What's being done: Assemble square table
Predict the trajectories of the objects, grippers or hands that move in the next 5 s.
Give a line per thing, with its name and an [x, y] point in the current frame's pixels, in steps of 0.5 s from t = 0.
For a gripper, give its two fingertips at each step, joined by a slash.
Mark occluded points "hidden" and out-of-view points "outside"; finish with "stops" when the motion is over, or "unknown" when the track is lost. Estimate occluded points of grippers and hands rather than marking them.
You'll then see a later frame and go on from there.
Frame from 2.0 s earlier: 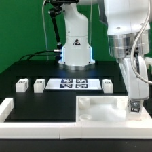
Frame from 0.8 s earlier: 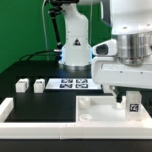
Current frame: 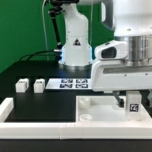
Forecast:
gripper: [121, 107]/[148, 106] [128, 106]/[141, 107] [128, 105]/[138, 108] [131, 105]/[135, 109] [134, 105]/[134, 109] [135, 104]/[133, 111] [141, 93]/[141, 102] [144, 87]/[144, 96] [144, 87]/[145, 96] [144, 81]/[151, 88] [137, 80]/outside

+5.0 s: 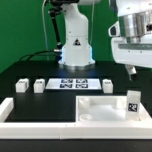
white table leg: [108, 86] [108, 86] [108, 86] [108, 86] [108, 86] [108, 86] [108, 86] [108, 86] [108, 86] [107, 86] [105, 81]
gripper: [137, 80]/outside [133, 83]/outside [118, 87]/[141, 87] [118, 88]/[140, 87] [105, 87]/[124, 85] [101, 86]/[120, 84] [99, 84]/[117, 83] [98, 86]/[116, 85] [99, 86]/[117, 87] [103, 86]/[111, 87] [103, 86]/[111, 86]

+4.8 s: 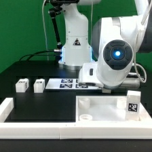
white table leg: [106, 86] [104, 74] [101, 70] [95, 62] [93, 65] [90, 68] [84, 78] [79, 88] [79, 94] [80, 98] [85, 100]
gripper: [103, 87]/[111, 87] [99, 73]/[107, 73] [95, 69]/[104, 68] [91, 62]/[101, 61] [89, 64]/[99, 64] [84, 64]/[95, 64] [80, 68]/[91, 69] [72, 84]/[85, 84] [67, 84]/[80, 85] [74, 92]/[87, 93] [77, 95]/[89, 95]

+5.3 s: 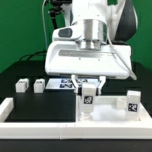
white table leg: [88, 100] [87, 103] [87, 105] stops
gripper: [82, 95]/[94, 96] [81, 97]/[93, 97] [81, 100]/[93, 101] [74, 100]/[99, 101] [73, 100]/[100, 101] [64, 93]/[92, 93] [77, 99]/[104, 96] [76, 103]/[103, 101] [82, 102]/[95, 102] [79, 104]/[90, 106] [80, 102]/[85, 106]

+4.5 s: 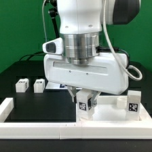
gripper: [79, 104]/[90, 106] [80, 102]/[85, 106] [81, 102]/[86, 107] [77, 102]/[97, 107] [72, 103]/[100, 103] [77, 103]/[94, 103] [78, 103]/[88, 104] [78, 101]/[81, 105] [80, 100]/[82, 107] [76, 99]/[94, 104] [77, 102]/[104, 103]

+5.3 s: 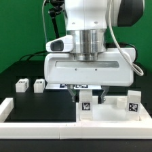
gripper: [79, 102]/[98, 103] [82, 102]/[92, 104] [82, 101]/[84, 105] [81, 101]/[86, 106] [75, 101]/[95, 105] [75, 104]/[103, 104] [79, 105]/[97, 105] [81, 104]/[91, 106] [83, 104]/[86, 108] [85, 103]/[86, 109] [86, 103]/[102, 108]

